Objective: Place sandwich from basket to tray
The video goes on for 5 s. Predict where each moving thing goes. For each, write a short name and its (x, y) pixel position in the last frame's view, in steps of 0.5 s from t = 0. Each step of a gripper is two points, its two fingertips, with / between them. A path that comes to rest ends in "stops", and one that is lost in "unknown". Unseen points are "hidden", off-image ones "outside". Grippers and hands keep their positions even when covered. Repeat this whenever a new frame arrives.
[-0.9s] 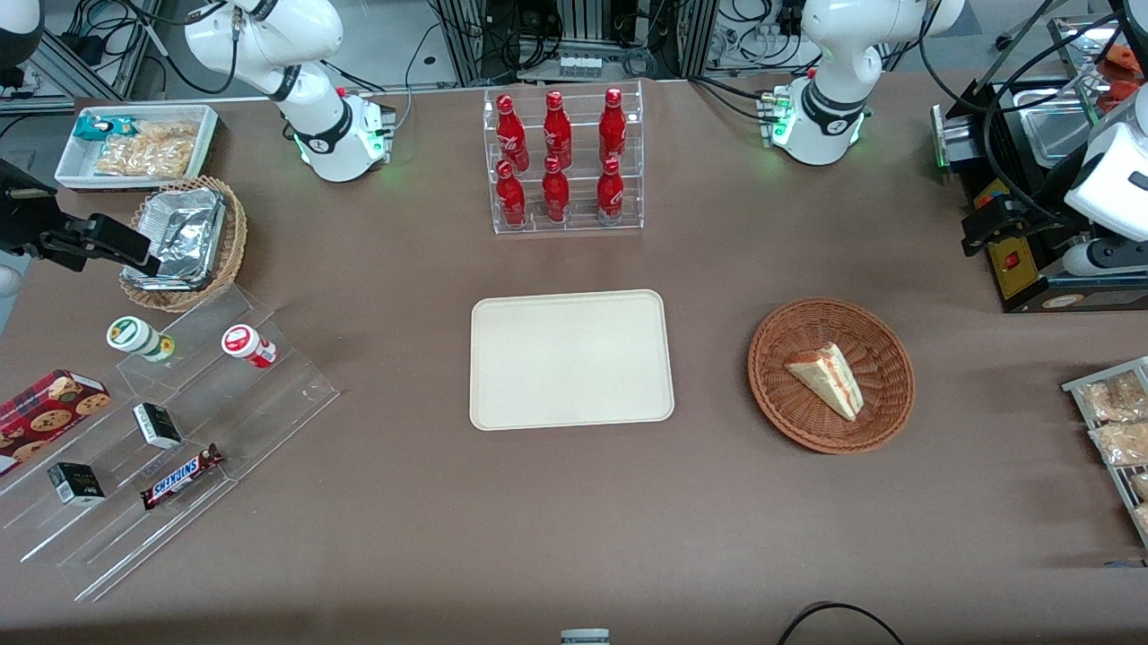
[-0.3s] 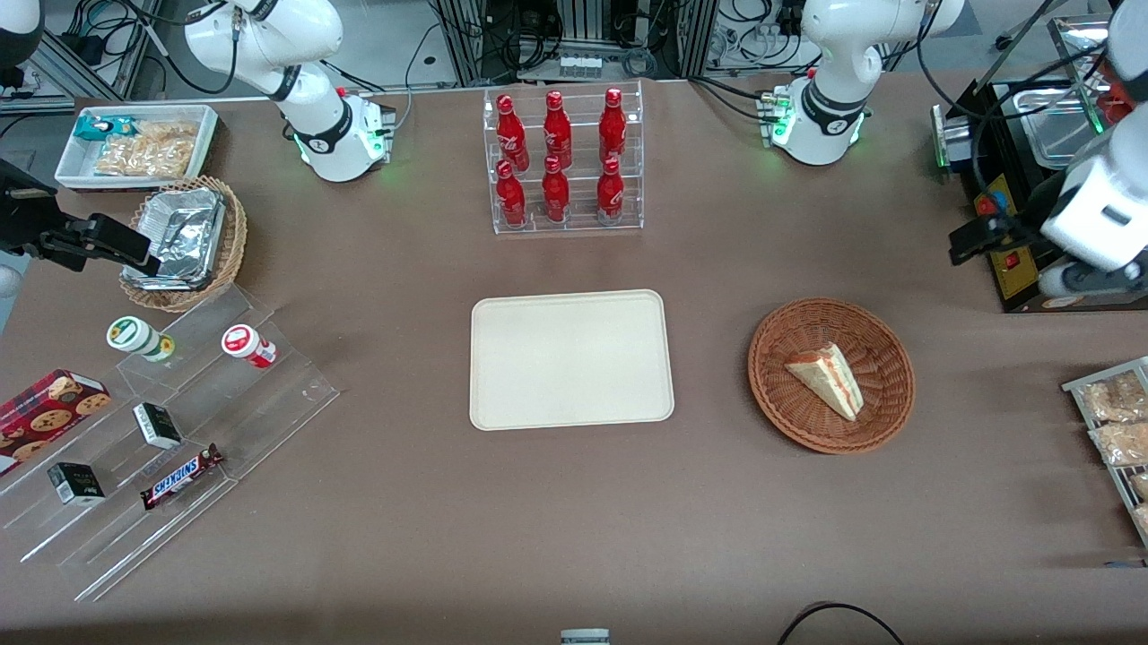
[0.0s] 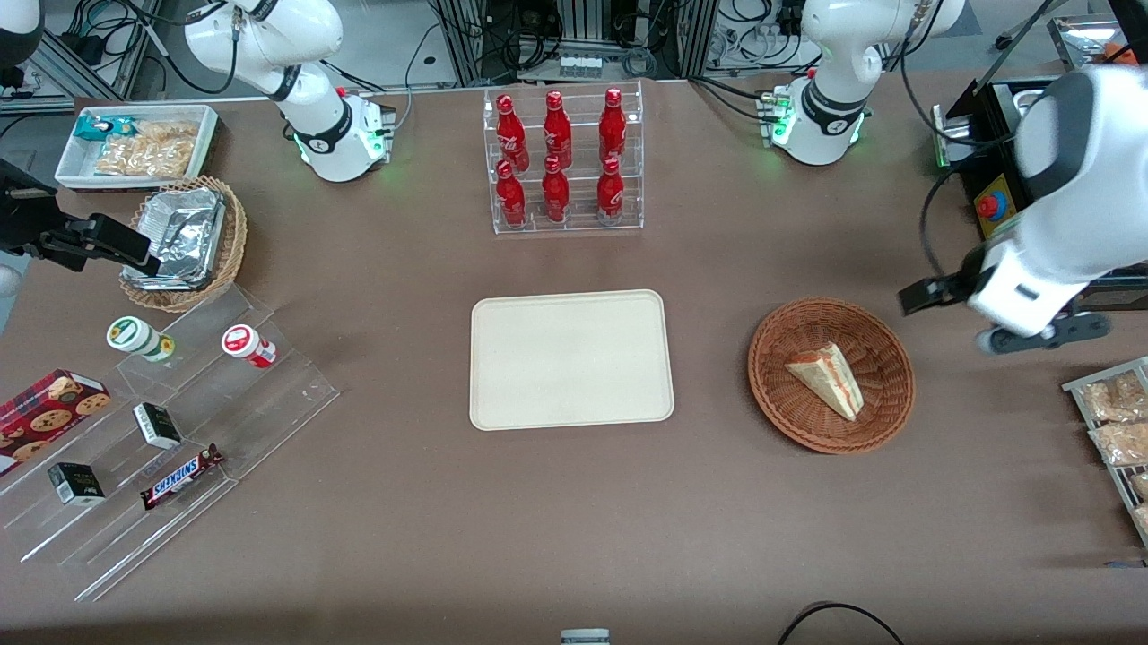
triangular sandwich: (827, 380) (827, 380) (827, 380) (827, 380) (827, 380) (850, 378) (730, 355) (667, 358) (605, 362) (569, 366) (567, 367)
gripper: (909, 306)/(972, 295) (851, 353)/(894, 324) (835, 370)/(866, 335) (814, 379)/(843, 346) (812, 374)/(828, 354) (840, 362)/(847, 353) (722, 323)/(730, 320) (613, 317)/(622, 316) (574, 331)/(582, 330) (565, 339)/(572, 339) (563, 342)/(570, 342)

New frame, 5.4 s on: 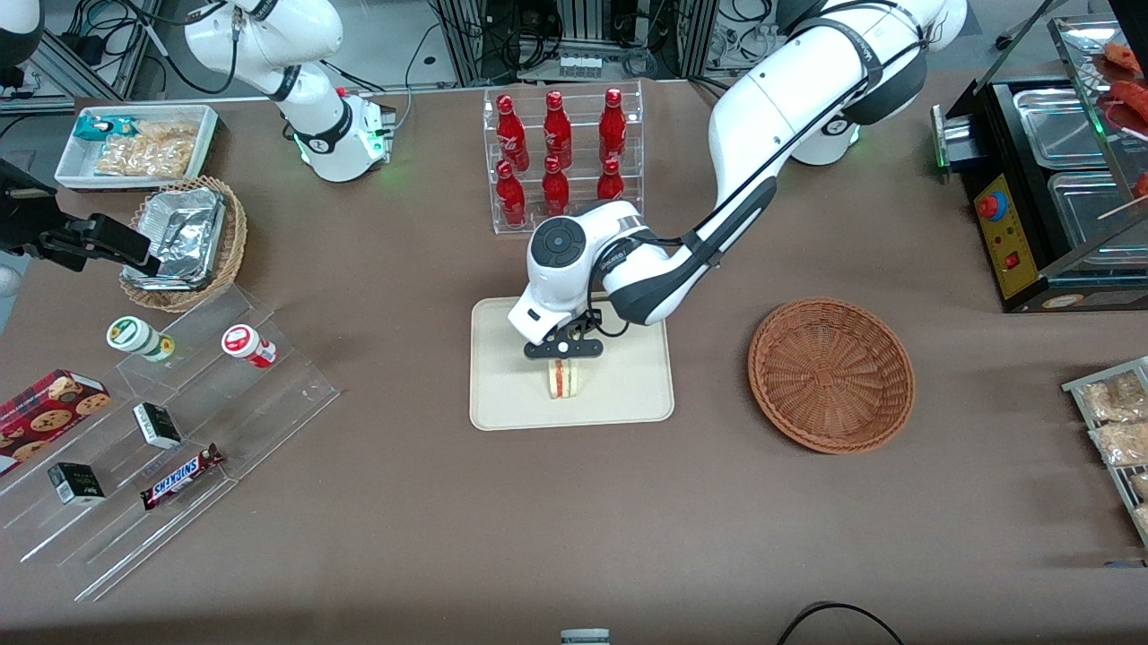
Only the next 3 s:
gripper: (557, 337)/(569, 336) (550, 338)/(596, 333) (629, 338)/(684, 314) (778, 295)/(838, 262) (875, 252)/(945, 227) (967, 215)/(1040, 204) (975, 247)/(1050, 240)

